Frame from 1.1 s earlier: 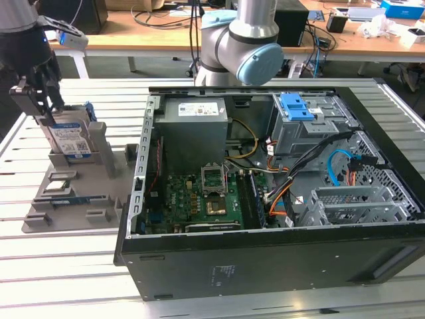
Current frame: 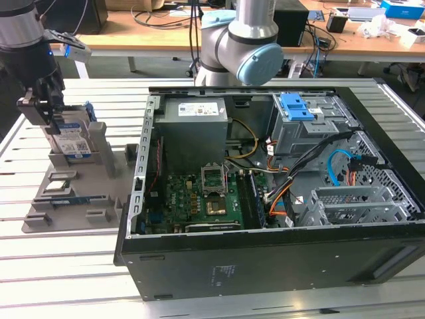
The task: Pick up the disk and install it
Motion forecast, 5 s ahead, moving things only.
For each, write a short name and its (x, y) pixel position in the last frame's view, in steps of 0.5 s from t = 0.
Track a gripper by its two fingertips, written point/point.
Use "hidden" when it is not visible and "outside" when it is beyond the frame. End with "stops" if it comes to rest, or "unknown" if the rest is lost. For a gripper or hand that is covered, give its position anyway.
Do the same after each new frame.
hard disk drive: (71, 134) (71, 134) (71, 133) (72, 133) (72, 132) (72, 132) (71, 131) (70, 129) (69, 126) (68, 125) (67, 123)
gripper: (63, 115)/(56, 134) (63, 115)/(56, 134) (63, 118)/(57, 132) (62, 121)/(59, 130) (62, 121)/(59, 130) (62, 121)/(59, 130) (62, 121)/(58, 129) (60, 118)/(57, 126) (60, 116)/(56, 124) (58, 113)/(55, 122) (57, 111)/(54, 120)

